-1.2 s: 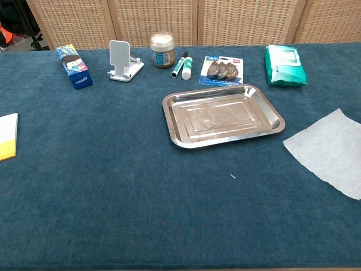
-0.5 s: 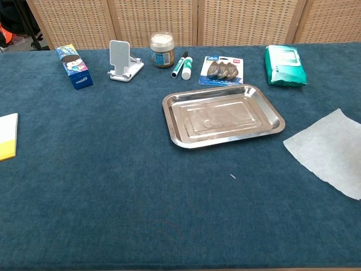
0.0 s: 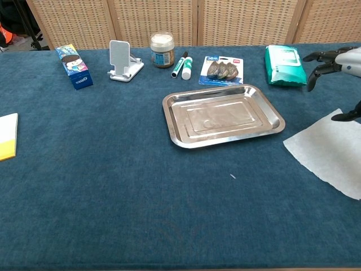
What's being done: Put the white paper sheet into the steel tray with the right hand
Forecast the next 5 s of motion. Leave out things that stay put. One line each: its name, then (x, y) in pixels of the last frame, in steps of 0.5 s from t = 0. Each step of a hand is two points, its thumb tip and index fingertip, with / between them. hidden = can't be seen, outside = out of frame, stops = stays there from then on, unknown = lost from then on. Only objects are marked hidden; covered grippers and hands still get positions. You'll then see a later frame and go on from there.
white paper sheet: (348, 151) (348, 151) (348, 151) (347, 151) (332, 140) (282, 122) (234, 107) (221, 106) (218, 109) (220, 108) (219, 113)
right robot hand: (332, 119)/(309, 90) (318, 119)/(301, 103) (318, 125)/(305, 114) (321, 125)/(316, 119) (318, 108)/(316, 105) (277, 87)/(276, 83) (234, 71)/(233, 67) (218, 75)/(217, 71) (213, 83)/(212, 79) (216, 82)/(215, 78) (222, 80)/(217, 72)

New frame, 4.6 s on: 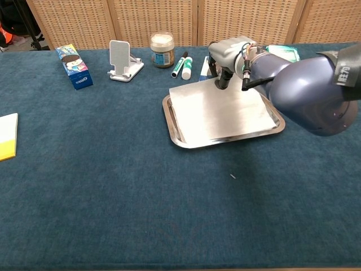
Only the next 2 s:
right robot hand: (216, 82)/(215, 78) (224, 80)/(218, 71) (212, 71)/(204, 62) (204, 88)/(189, 84) (300, 76)/(275, 69)

